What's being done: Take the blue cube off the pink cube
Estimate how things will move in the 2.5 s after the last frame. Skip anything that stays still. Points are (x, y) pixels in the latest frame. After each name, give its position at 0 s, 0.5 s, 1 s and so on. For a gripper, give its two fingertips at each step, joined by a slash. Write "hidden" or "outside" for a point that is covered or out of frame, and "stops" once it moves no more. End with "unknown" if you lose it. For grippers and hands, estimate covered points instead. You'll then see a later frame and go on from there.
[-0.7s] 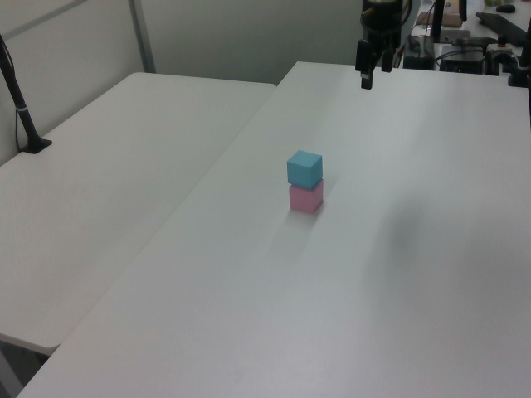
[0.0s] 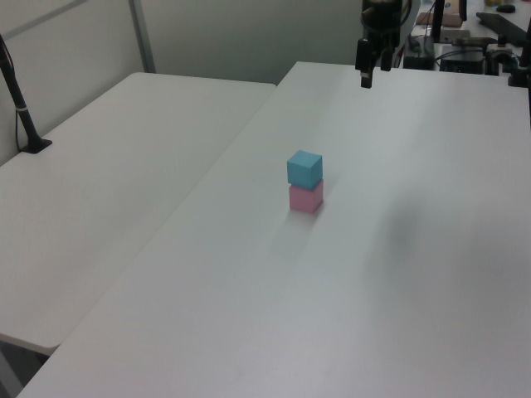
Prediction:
blue cube: (304, 169) (304, 169) (304, 169) (303, 166) (310, 154) (319, 145)
gripper: (385, 73)/(367, 88) (351, 98)/(333, 113) (321, 147)/(302, 163) (312, 165)/(296, 181) (315, 141)/(303, 152) (329, 150)/(319, 162)

